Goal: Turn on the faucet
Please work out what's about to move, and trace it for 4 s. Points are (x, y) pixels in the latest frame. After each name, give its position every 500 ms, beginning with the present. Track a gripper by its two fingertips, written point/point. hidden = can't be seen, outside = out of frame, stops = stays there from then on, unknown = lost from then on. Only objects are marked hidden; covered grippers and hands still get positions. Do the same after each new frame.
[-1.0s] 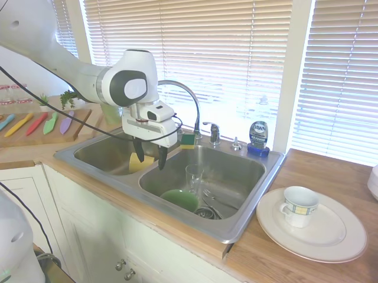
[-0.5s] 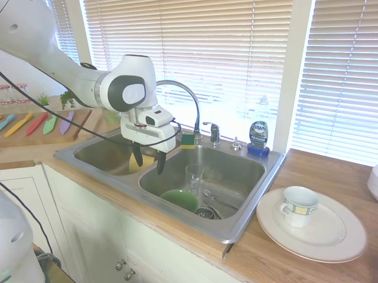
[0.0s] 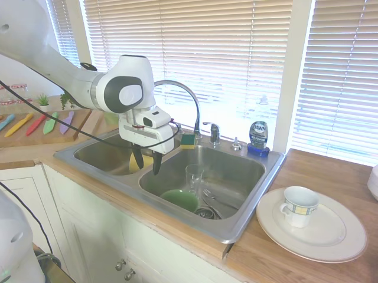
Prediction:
gripper: (158, 175)/(143, 168) (155, 171)/(148, 168) (157, 162)/(157, 162) (183, 141)/(183, 141) (201, 131)/(201, 131) (205, 131)/(205, 131) (212, 124)/(212, 124) (214, 117)/(214, 117) (203, 134)/(203, 134)

